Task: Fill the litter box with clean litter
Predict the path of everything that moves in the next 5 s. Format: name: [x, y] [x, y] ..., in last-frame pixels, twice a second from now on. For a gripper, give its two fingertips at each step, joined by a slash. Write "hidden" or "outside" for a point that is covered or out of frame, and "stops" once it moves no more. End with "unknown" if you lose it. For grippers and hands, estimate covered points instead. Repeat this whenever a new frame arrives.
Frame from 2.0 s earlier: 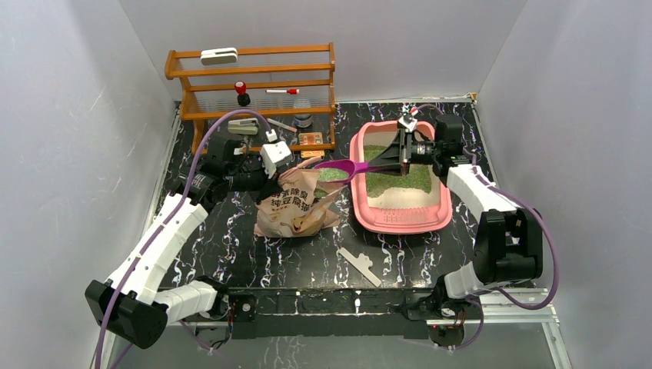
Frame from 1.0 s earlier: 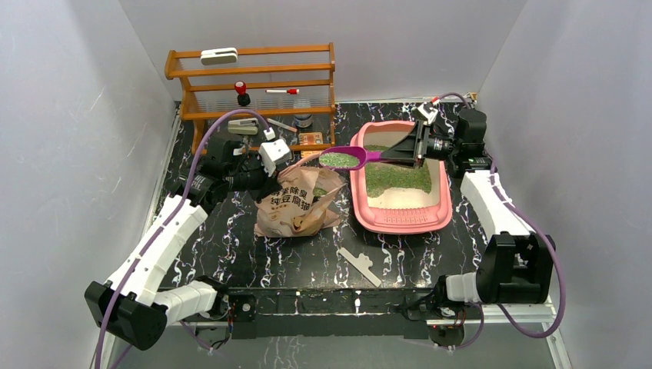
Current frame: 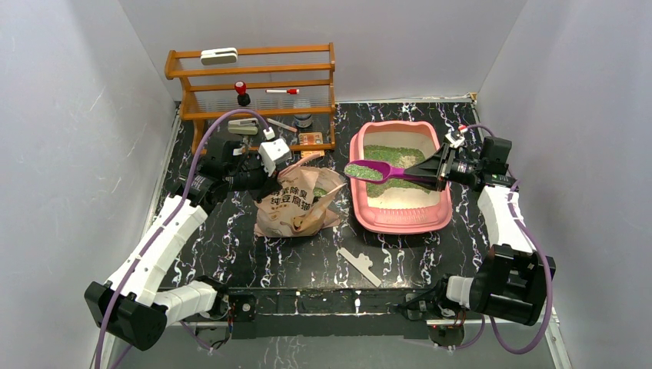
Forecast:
purple litter scoop: [377, 172] [377, 171] [394, 157] [411, 151] [419, 155] [423, 149] [414, 147] [406, 145] [392, 148] [366, 162] [341, 175]
robot's right gripper: [405, 171]/[404, 175] [402, 172]/[401, 175] [403, 169]/[403, 173] [427, 152]/[427, 156] [432, 155]/[433, 160] [425, 151]/[428, 155] [435, 150]/[440, 153] [426, 150]/[432, 152] [421, 147]/[427, 149] [403, 140]/[407, 142] [382, 159]/[385, 160]

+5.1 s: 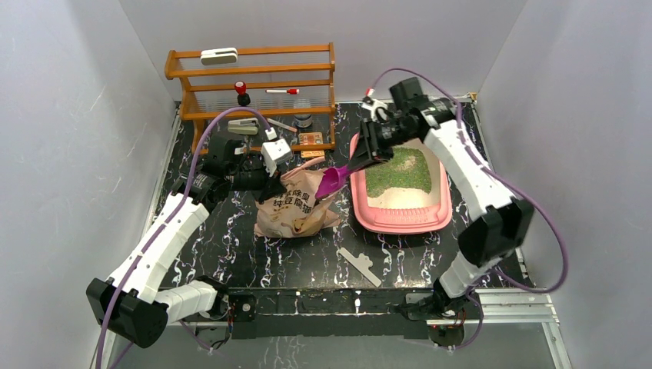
tan printed litter bag: [297, 203] [297, 203] [297, 203] [297, 203] [297, 203] [297, 203] [297, 203] [296, 203] [306, 197] [314, 194] [314, 196]
robot's left gripper: [287, 189]/[288, 190] [286, 190]/[286, 191] [286, 190]/[286, 191] [286, 191]/[287, 191] [286, 190]/[286, 190] [286, 190]/[286, 190] [286, 188]/[286, 189] [287, 188]/[288, 189] [304, 172]/[304, 173] [299, 183]/[299, 184] [298, 183]/[298, 184]
robot's right gripper: [348, 168]/[353, 169] [328, 182]/[334, 181] [320, 185]/[325, 185] [323, 184]/[328, 184] [318, 182]/[323, 183] [319, 182]/[325, 181] [315, 186]/[319, 186] [314, 183]/[317, 185] [335, 172]/[337, 175] [339, 183]/[343, 184] [323, 187]/[329, 187]

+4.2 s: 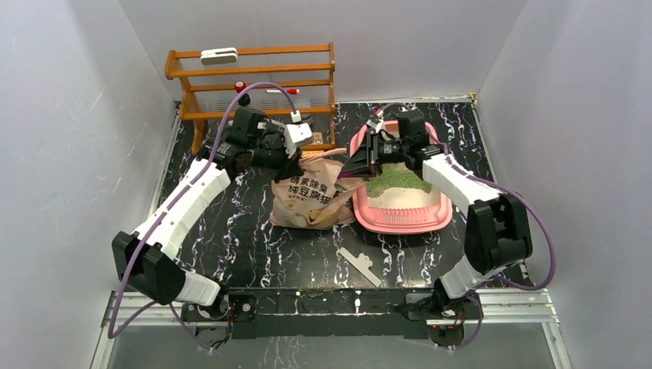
purple litter scoop: [336, 178] [337, 181] [337, 184] [338, 186] [338, 187] [339, 185] [340, 183] [348, 181] [355, 180] stops
robot's right gripper: [339, 170]/[341, 173] [334, 184]/[339, 184] [324, 187]/[329, 187] [342, 181]/[349, 180] [329, 188]/[334, 188] [330, 185]/[334, 187] [338, 175]/[340, 178] [356, 174]/[358, 178] [368, 172]/[369, 176] stops

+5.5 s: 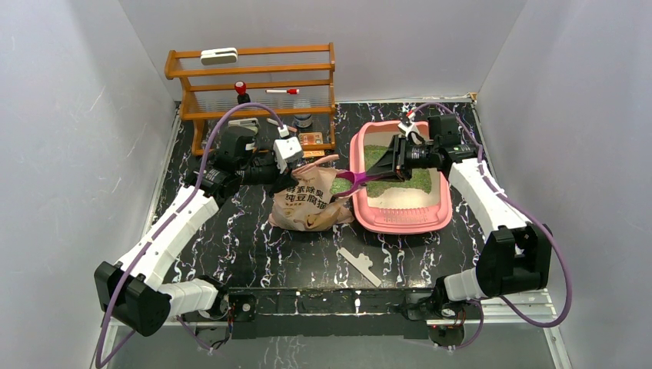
purple litter scoop: [354, 180] [353, 180] [359, 180] [362, 181] [365, 181] [369, 180] [376, 174] [396, 162] [410, 154] [417, 156] [424, 158]
robot's right gripper: [366, 174]/[369, 177] [363, 173]/[365, 176] [374, 173]/[375, 177] [384, 175]/[384, 179] [389, 175]/[389, 179] [396, 176]/[396, 180] [406, 170]/[406, 174] [426, 161]/[425, 165] [435, 155]/[434, 160] [441, 149]/[442, 154] [445, 155]/[447, 160]

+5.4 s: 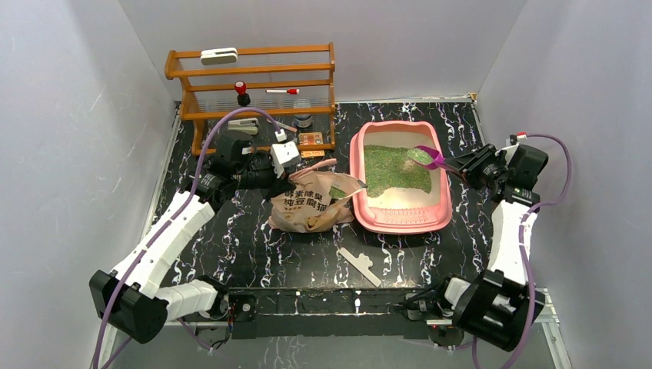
purple litter scoop: [430, 159] [434, 160] [440, 147] [445, 149] [436, 176] [423, 183] [417, 162] [392, 163] [367, 180] [348, 187] [339, 187]
robot's right gripper: [446, 161]/[449, 166] [449, 162]/[451, 167] [455, 147]/[458, 152] [459, 153]/[463, 157] [447, 182]/[452, 185] [434, 181]/[440, 183] [424, 154]/[429, 156] [406, 156]/[410, 158] [376, 176]/[381, 177] [332, 188]/[338, 188] [336, 187]/[342, 186]

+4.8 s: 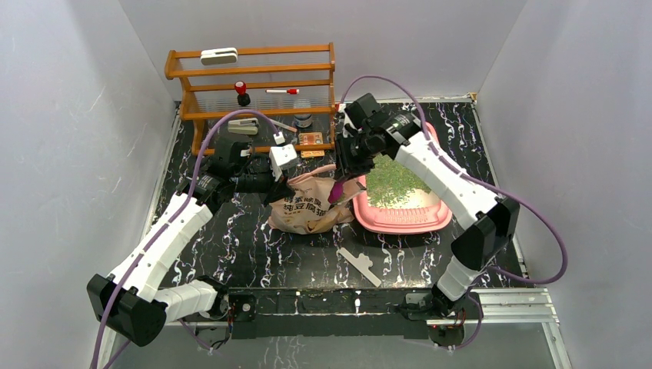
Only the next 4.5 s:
robot's left gripper: [296, 192]/[296, 193] [295, 192]/[296, 193] [294, 193]/[294, 194] [293, 192]/[294, 194] [279, 186]/[291, 201] [271, 189]/[287, 202] [286, 196]/[286, 197] [285, 197]/[285, 198] [282, 196]/[283, 196] [281, 192]/[281, 193]
robot's right gripper: [337, 179]/[344, 179] [328, 192]/[334, 191] [335, 176]/[340, 176] [331, 192]/[336, 192] [329, 193]/[334, 192] [329, 193]/[334, 193] [332, 186]/[338, 185] [328, 191]/[333, 190] [324, 193]/[329, 194] [331, 181]/[334, 183]

